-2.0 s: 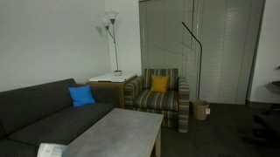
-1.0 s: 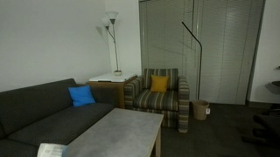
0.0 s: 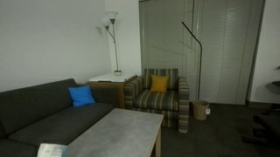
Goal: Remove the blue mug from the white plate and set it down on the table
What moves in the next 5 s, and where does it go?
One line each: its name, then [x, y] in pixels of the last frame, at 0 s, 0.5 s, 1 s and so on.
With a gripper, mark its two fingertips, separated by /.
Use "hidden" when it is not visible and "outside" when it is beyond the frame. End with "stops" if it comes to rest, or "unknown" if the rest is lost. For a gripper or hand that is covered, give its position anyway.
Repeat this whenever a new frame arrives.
gripper: outside outside [24, 99]/outside [46, 114]/[18, 121] [50, 123]/[23, 130] [51, 138]/[24, 142] outside outside outside outside outside

